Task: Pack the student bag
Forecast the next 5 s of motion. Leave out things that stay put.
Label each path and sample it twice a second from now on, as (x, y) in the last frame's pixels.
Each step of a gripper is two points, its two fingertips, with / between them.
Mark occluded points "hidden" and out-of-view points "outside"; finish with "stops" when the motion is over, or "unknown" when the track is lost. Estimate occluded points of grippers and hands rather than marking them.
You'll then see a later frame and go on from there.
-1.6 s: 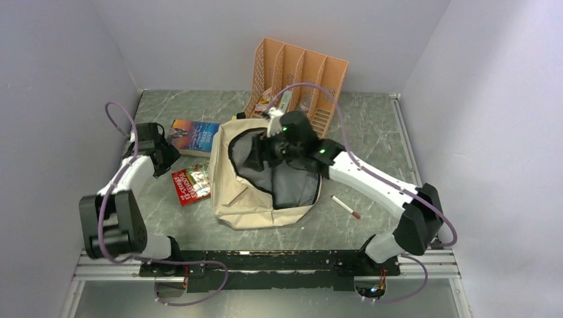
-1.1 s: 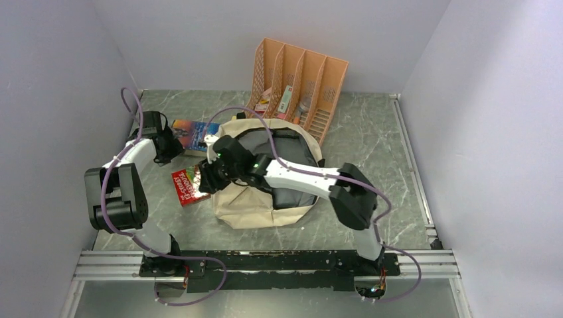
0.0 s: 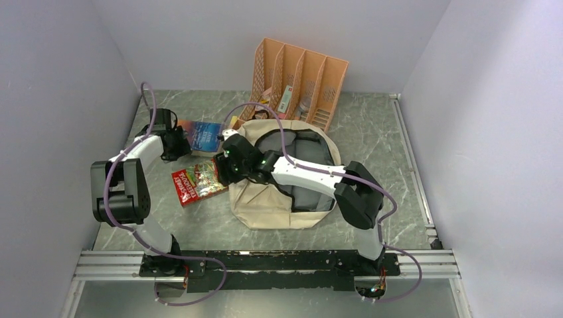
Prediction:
robot's left gripper: (178, 159)/(191, 154) (191, 159)/(205, 156) (192, 167)/(207, 163) (181, 179)/(197, 172) (176, 187)/(192, 180) (180, 186)/(190, 181) (185, 185)/(193, 181) (186, 184)/(194, 180) (184, 183)/(197, 177) (182, 179)/(194, 174) (188, 175)/(189, 175)
robot's right gripper: (219, 180)/(230, 174) (211, 198)/(227, 195) (206, 192)/(224, 192) (209, 174)/(222, 174) (208, 171)/(222, 171) (209, 172)/(225, 176) (210, 172)/(222, 179) (211, 174)/(220, 178) (211, 173)/(223, 178) stops

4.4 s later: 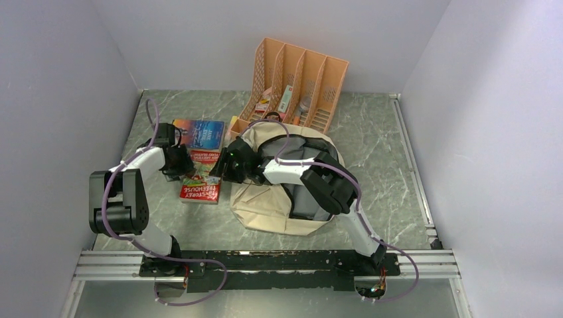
red paperback book: (202, 176) (204, 174) (204, 174) (204, 173) (203, 173) (205, 167) (216, 157) (246, 151) (269, 164) (273, 164) (272, 155)
robot's left gripper: (180, 179)/(193, 174) (189, 175)/(189, 175) (188, 177)/(188, 177) (188, 177)/(188, 177) (188, 175)/(188, 175) (179, 179)/(187, 172) (157, 147)/(177, 137) (205, 112)/(227, 124) (257, 128)/(261, 157) (264, 149)/(264, 167) (266, 158)/(266, 161)
robot's right gripper: (211, 174)/(224, 178) (212, 174)/(225, 178) (214, 171)/(230, 177) (213, 169)/(225, 176) (210, 171)/(217, 176) (214, 174)/(217, 175) (219, 155)/(221, 155) (266, 144)/(268, 142) (279, 168)/(281, 165) (285, 167)/(286, 164) (287, 172)/(292, 157)

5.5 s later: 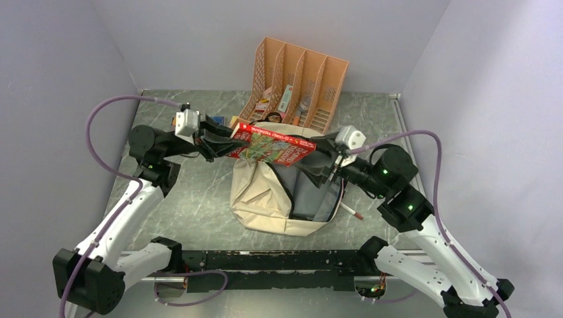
red paperback book: (270, 145) (270, 145) (274, 140) (278, 135) (318, 118) (350, 118) (364, 122) (364, 120) (363, 122) (355, 127) (328, 151)
beige backpack with grey lining: (287, 179) (287, 179) (287, 179) (287, 179) (287, 179) (287, 179) (287, 179) (287, 179) (288, 177) (290, 170) (287, 167)
robot's left gripper: (248, 138)/(248, 142) (246, 136)/(245, 140) (245, 133)/(244, 137) (244, 120)/(243, 139) (228, 93)/(244, 104) (269, 131)/(286, 138) (297, 170)/(314, 183) (284, 169)/(299, 183) (289, 177)/(291, 179) (281, 156)/(282, 157) (278, 156)/(278, 156)
robot's right gripper: (295, 162)/(310, 138) (295, 152)/(309, 131) (286, 155)/(292, 141) (295, 144)/(297, 141) (329, 129)/(333, 129) (363, 118)/(366, 120) (367, 129)/(370, 131) (368, 130)/(371, 131) (370, 130)/(373, 132) (361, 134)/(364, 135) (336, 157)/(338, 158)

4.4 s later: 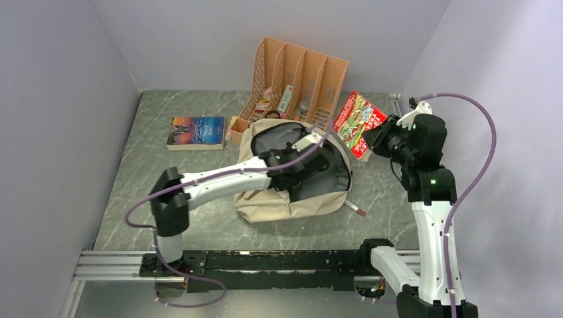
red paperback book: (360, 124) (330, 148) (317, 167) (298, 169) (289, 172) (288, 174) (286, 176) stops
robot's left gripper: (283, 160)/(284, 160) (278, 156)/(278, 156) (280, 157)/(280, 157) (283, 156)/(284, 156) (288, 159)/(288, 160) (288, 160)/(288, 160) (287, 164)/(288, 164) (286, 163)/(296, 169) (249, 124)/(267, 127) (197, 108)/(212, 105) (201, 106)/(215, 103)
robot's right gripper: (365, 133)/(368, 134) (338, 153)/(341, 154) (329, 169)/(331, 170) (303, 164)/(304, 165) (286, 166)/(288, 167) (282, 171)/(287, 173) (289, 165)/(305, 168) (316, 154)/(336, 157) (320, 151)/(340, 154) (313, 155)/(333, 157) (311, 162)/(330, 163)

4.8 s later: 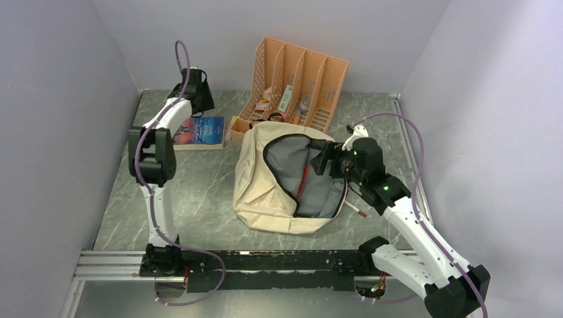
blue paperback book: (196, 132) (196, 132) (196, 133) (191, 140) (184, 148) (184, 148) (184, 148) (184, 149) (186, 151) (189, 163) (187, 174)
robot's left gripper: (196, 110)/(211, 107) (207, 112)/(220, 111) (216, 117)/(228, 118) (213, 125)/(225, 126) (206, 143)/(219, 145) (183, 143)/(199, 141) (168, 120)/(186, 114) (171, 120)/(188, 115) (178, 127)/(192, 124) (200, 134)/(213, 135) (195, 146)/(210, 148)
robot's right gripper: (311, 161)/(330, 161) (310, 166)/(328, 166) (308, 169)/(327, 170) stops

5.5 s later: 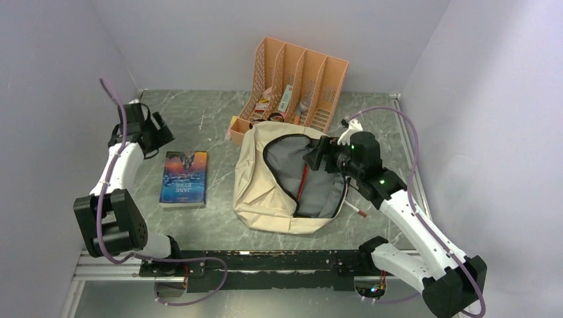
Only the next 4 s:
blue paperback book: (184, 179) (185, 179) (193, 179) (196, 179) (198, 178) (200, 175) (201, 173) stops
robot's left gripper: (152, 149)/(171, 138) (163, 181)/(181, 166) (172, 188)/(188, 175) (175, 188)/(191, 175) (176, 183)/(187, 173) (182, 176)/(183, 175) stops
robot's right gripper: (304, 156)/(322, 156) (271, 157)/(288, 153) (233, 169)/(250, 164) (208, 171)/(222, 167) (210, 175)/(224, 171) (210, 172)/(224, 170) (210, 167)/(223, 170) stops

